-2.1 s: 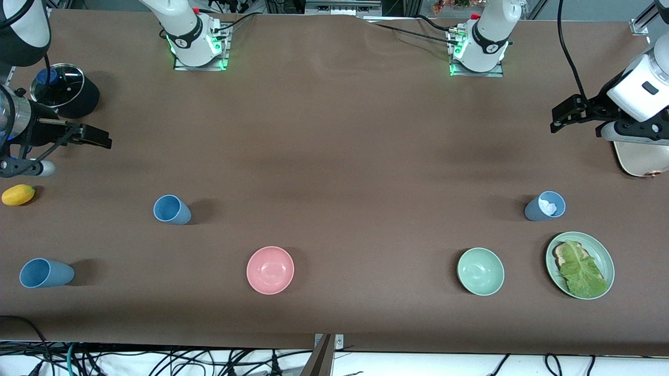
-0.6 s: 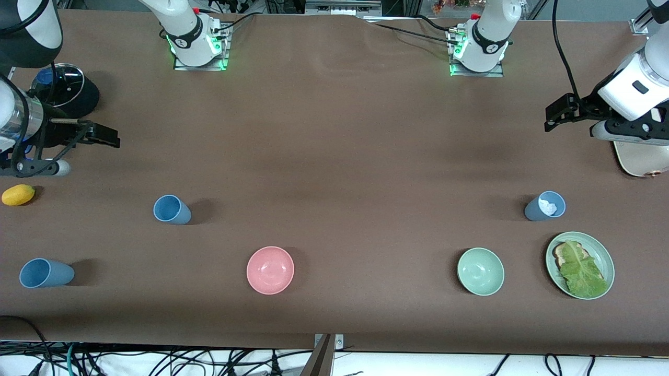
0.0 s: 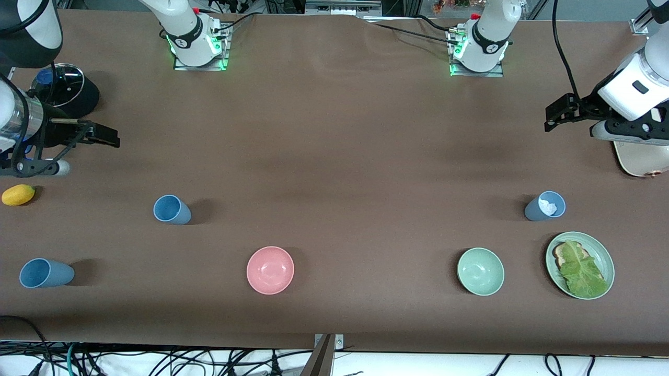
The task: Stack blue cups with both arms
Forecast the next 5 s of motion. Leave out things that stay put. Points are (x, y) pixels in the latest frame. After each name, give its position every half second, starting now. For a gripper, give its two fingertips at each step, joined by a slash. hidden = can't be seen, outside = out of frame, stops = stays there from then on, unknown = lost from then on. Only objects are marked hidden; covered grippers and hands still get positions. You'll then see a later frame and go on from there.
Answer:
robot's left gripper: (547, 127)/(589, 132) (549, 128)/(591, 132) (550, 128)/(591, 132) (550, 128)/(591, 132) (550, 128)/(591, 132) (550, 128)/(591, 131) (549, 128)/(591, 131) (549, 136)/(591, 137) (548, 170)/(586, 171) (534, 191)/(568, 194) (556, 198)/(588, 202)

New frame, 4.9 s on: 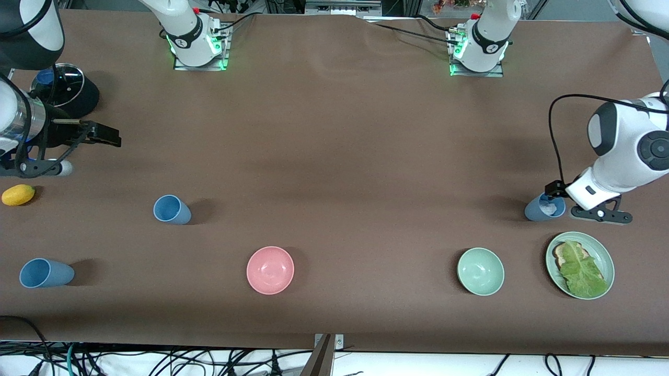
blue cup with white contents: (545, 206) (545, 206) (543, 205) (518, 200) (431, 176) (376, 162) (355, 162) stops
robot's left gripper: (552, 197)/(586, 201) (552, 203)/(572, 206) (560, 206)/(560, 206) (540, 201)/(540, 201) (439, 177)/(440, 177) (375, 154)/(375, 154) (368, 162)/(368, 162) (359, 162)/(365, 162) (372, 150)/(403, 150) (462, 163)/(501, 165) (513, 154)/(556, 157)
robot's right gripper: (78, 143)/(117, 143) (74, 143)/(113, 143) (81, 145)/(119, 146) (85, 145)/(123, 146) (91, 151)/(129, 151) (97, 152)/(134, 151) (102, 175)/(137, 173) (125, 197)/(156, 194) (129, 206)/(158, 203) (137, 208)/(161, 205) (147, 208)/(160, 206)

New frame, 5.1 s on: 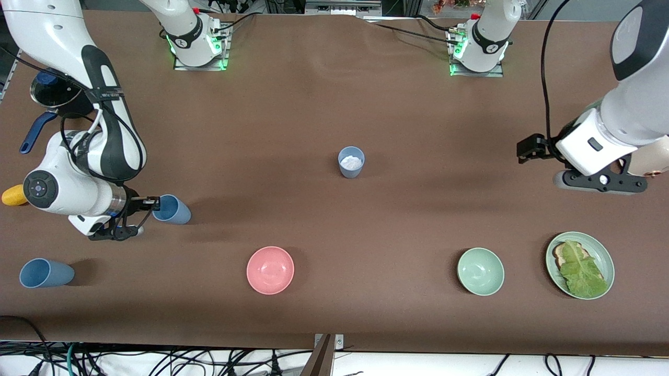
empty blue cup: (171, 210) (178, 207) (200, 192) (252, 161) (307, 133) (332, 132) (352, 132) (352, 139) (354, 150) stops
robot's left gripper: (522, 159)/(564, 163) (542, 149)/(585, 153) (539, 134)/(582, 139) stops
robot's right gripper: (152, 207)/(158, 207) (157, 207)/(158, 207) (181, 193)/(182, 193) (241, 156)/(242, 156) (300, 122)/(301, 122) (328, 120)/(329, 121) (337, 121)/(338, 122) (338, 130)/(339, 131) (340, 139)/(341, 139) stops

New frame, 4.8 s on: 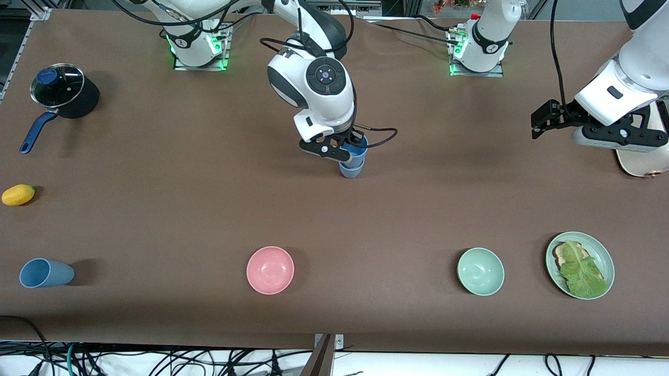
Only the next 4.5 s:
robot's right gripper: (340, 142)/(342, 142) (338, 141)/(345, 143) (316, 137)/(340, 145) (236, 158)/(270, 170) (138, 142)/(176, 149) (71, 110)/(109, 115) (63, 104)/(103, 108) (41, 98)/(82, 99) (43, 101)/(84, 100) (48, 102)/(89, 101)

